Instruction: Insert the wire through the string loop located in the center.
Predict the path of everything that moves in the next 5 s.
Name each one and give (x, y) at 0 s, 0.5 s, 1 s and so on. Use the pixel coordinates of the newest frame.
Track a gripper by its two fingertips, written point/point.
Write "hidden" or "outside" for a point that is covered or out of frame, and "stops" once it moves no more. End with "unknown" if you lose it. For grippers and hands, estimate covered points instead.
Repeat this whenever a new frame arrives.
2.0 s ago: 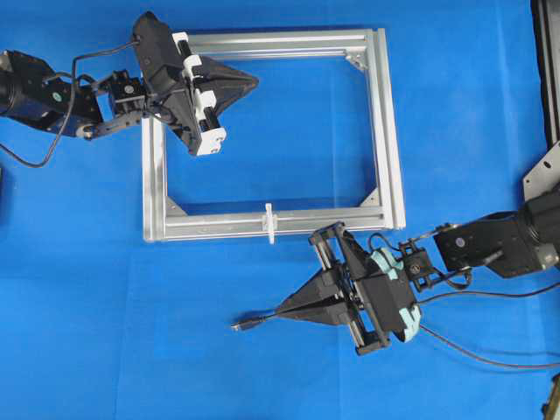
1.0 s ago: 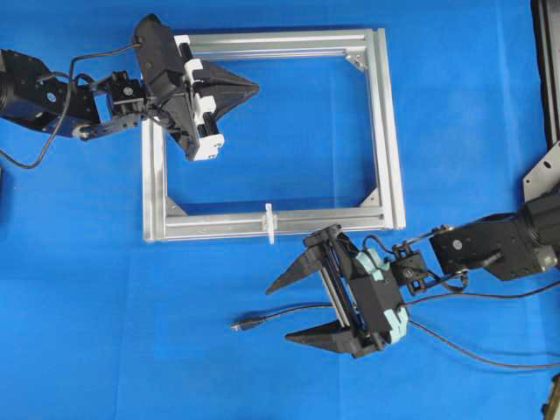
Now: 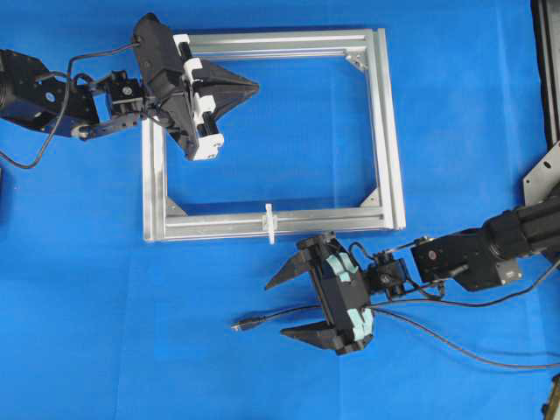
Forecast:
black wire with USB plug: (401, 320) (401, 320) (401, 313) (399, 310) (399, 310) (399, 310) (399, 310) (399, 310) (400, 309) (424, 294) (434, 283)
robot's right gripper: (281, 341)/(264, 285) (278, 325)/(271, 299) (276, 313)/(276, 311) (275, 315)/(275, 314) (278, 316)/(278, 315) (279, 316)/(278, 315) (279, 316)/(278, 315) (279, 317)/(278, 315) (279, 316)/(279, 315) (325, 301)/(325, 300) (343, 294)/(343, 292)

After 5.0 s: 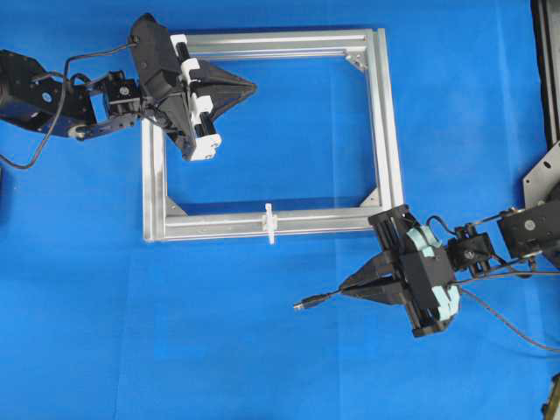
black wire with USB plug: (434, 284) (432, 258) (431, 240) (431, 234) (431, 234) (431, 234) (431, 234) (431, 234) (412, 244) (399, 250) (398, 250)
robot's right gripper: (344, 295)/(343, 293) (330, 235)/(330, 234) (328, 219)/(328, 218) (329, 219)/(328, 218) (329, 219)/(328, 218) (329, 219)/(328, 218) (328, 219)/(328, 218) (329, 219)/(328, 218) (296, 222)/(296, 221) (273, 224)/(272, 222) (272, 224)/(272, 222)

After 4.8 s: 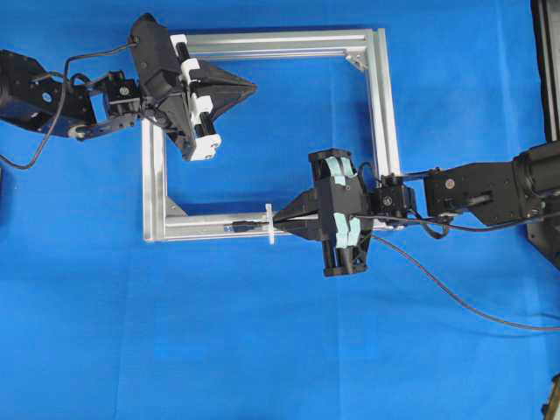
robot's left gripper: (251, 92)/(253, 96) (251, 92)/(253, 96) (250, 137)/(250, 141) (240, 211)/(240, 216) (240, 194)/(238, 236) (240, 186)/(236, 247) (242, 193)/(239, 250) (242, 193)/(239, 250) (241, 194)/(238, 249) (240, 216)/(239, 225) (240, 216)/(239, 225)

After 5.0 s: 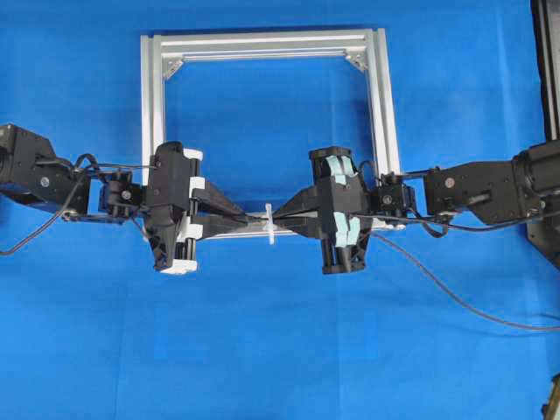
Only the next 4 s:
black wire with USB plug: (398, 248) (397, 246) (368, 260) (336, 272) (331, 276) (334, 278) stops
robot's left gripper: (240, 216)/(239, 225) (239, 213)/(239, 222) (192, 209)/(192, 218) (126, 204)/(125, 212) (119, 213)/(118, 221) (122, 207)/(118, 229) (124, 190)/(115, 247) (126, 187)/(117, 246) (133, 185)/(122, 246)
robot's right gripper: (273, 226)/(272, 220) (279, 254)/(275, 197) (280, 254)/(277, 197) (282, 254)/(278, 197) (282, 254)/(278, 197) (282, 254)/(278, 197) (282, 254)/(279, 197) (287, 252)/(284, 192) (298, 246)/(294, 184)

